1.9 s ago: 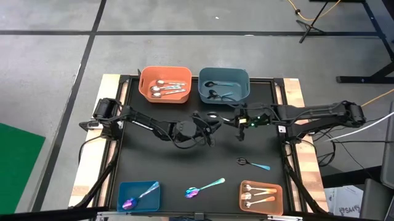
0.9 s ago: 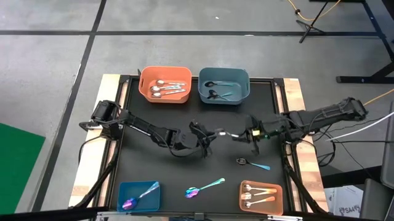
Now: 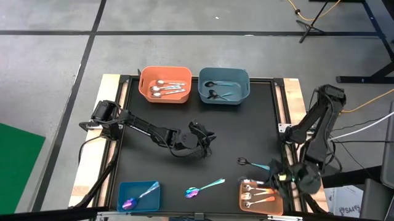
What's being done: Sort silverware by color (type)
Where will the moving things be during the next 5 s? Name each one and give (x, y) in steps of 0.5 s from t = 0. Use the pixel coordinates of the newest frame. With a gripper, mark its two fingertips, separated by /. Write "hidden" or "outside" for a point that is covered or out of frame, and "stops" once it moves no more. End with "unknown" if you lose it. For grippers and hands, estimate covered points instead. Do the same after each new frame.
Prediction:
silver spoon with orange handle: (261, 183) (260, 195) stops
robot's right gripper: (258, 186)/(258, 186) (263, 202)/(263, 202) (265, 202)/(265, 202) (265, 202)/(265, 202) (266, 204)/(265, 200) (266, 205)/(265, 199) (266, 205)/(265, 199) (266, 204)/(264, 199) (262, 201)/(260, 195) (253, 188)/(251, 182) (250, 163)/(250, 157)

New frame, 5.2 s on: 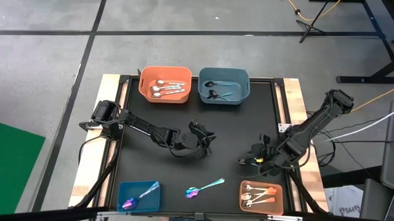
black spoon with blue handle: (253, 164) (253, 164) (253, 164) (253, 164) (253, 164) (253, 163) (251, 160) (243, 146) (234, 133) (228, 116) (229, 90)
robot's left gripper: (215, 134)/(217, 137) (215, 134)/(217, 137) (215, 134)/(217, 137) (215, 134)/(217, 137) (215, 134)/(217, 137) (215, 134)/(217, 137) (215, 134)/(217, 137) (216, 136)/(217, 139) (211, 137)/(212, 140) (208, 139)/(209, 142) (208, 139)/(208, 142)
robot's right gripper: (248, 159)/(249, 154) (251, 163)/(251, 158) (250, 166)/(251, 161) (249, 167)/(250, 162) (249, 166)/(250, 161) (249, 165)/(250, 161) (249, 162)/(249, 162) (247, 164)/(247, 164) (242, 151)/(242, 151) (229, 116)/(229, 116) (222, 88)/(222, 88)

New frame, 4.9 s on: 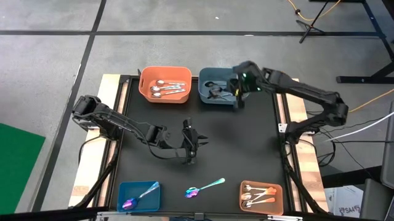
black spoon with blue handle: (230, 90) (224, 88) (223, 93) stops
robot's left gripper: (208, 139)/(208, 142) (208, 139)/(208, 142) (207, 139)/(208, 143) (207, 139)/(208, 143) (207, 139)/(208, 143) (207, 139)/(208, 143) (207, 139)/(208, 142) (207, 139)/(208, 142) (209, 146)/(209, 151) (209, 152)/(209, 160) (206, 166)/(206, 174)
robot's right gripper: (225, 92)/(225, 92) (220, 89)/(220, 89) (219, 95)/(219, 95) (219, 96)/(219, 96) (219, 96)/(219, 96) (219, 96)/(219, 94) (218, 96)/(219, 93) (219, 97)/(219, 93) (221, 92)/(222, 88) (226, 94)/(226, 89) (223, 110)/(222, 105)

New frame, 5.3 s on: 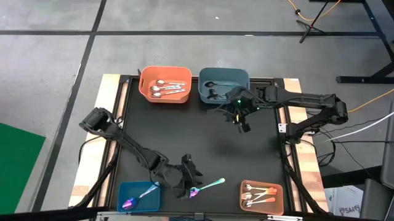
large iridescent spoon: (204, 188) (204, 188) (204, 188) (204, 188) (204, 188) (204, 187) (204, 188) (186, 185) (167, 182) (150, 187) (145, 190)
robot's left gripper: (203, 175)/(203, 183) (203, 186)/(202, 193) (205, 183)/(204, 190) (202, 185)/(202, 192) (200, 188)/(199, 195) (200, 190)/(199, 192) (199, 191)/(199, 192) (193, 187)/(193, 188) (167, 183)/(167, 184) (150, 190)/(150, 191) (142, 197)/(142, 197)

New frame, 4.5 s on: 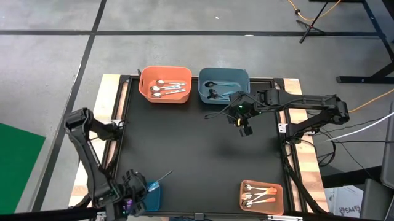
large iridescent spoon: (150, 187) (145, 190) (140, 191) (140, 192) stops
robot's left gripper: (150, 190)/(150, 191) (142, 197)/(142, 197) (133, 200)/(134, 201) (136, 199)/(136, 201) (136, 198)/(138, 201) (138, 198)/(139, 199) (155, 188)/(155, 188) (178, 170)/(178, 170) (196, 142)/(196, 142) (195, 110)/(195, 110) (179, 94)/(179, 94)
robot's right gripper: (229, 123)/(227, 118) (229, 123)/(227, 118) (229, 123)/(227, 118) (229, 123)/(227, 118) (229, 123)/(227, 118) (229, 123)/(227, 118) (229, 123)/(227, 118) (228, 123)/(227, 118) (220, 122)/(218, 116) (205, 112)/(204, 106) (214, 98)/(214, 96)

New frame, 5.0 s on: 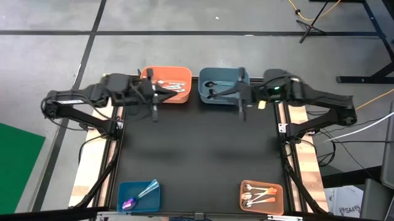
robot's left gripper: (179, 94)/(179, 94) (153, 96)/(153, 96) (141, 96)/(141, 96) (148, 105)/(148, 105) (148, 112)/(148, 112) (148, 115)/(148, 115) (154, 118)/(154, 118) (156, 117)/(156, 117) stops
robot's right gripper: (214, 98)/(214, 96) (256, 87)/(256, 87) (288, 91)/(288, 91) (282, 102)/(282, 102) (269, 115)/(269, 115) (261, 119)/(261, 119) (252, 126)/(252, 126) (248, 129)/(248, 129) (246, 132)/(246, 132) (249, 131)/(249, 131) (250, 129)/(250, 129)

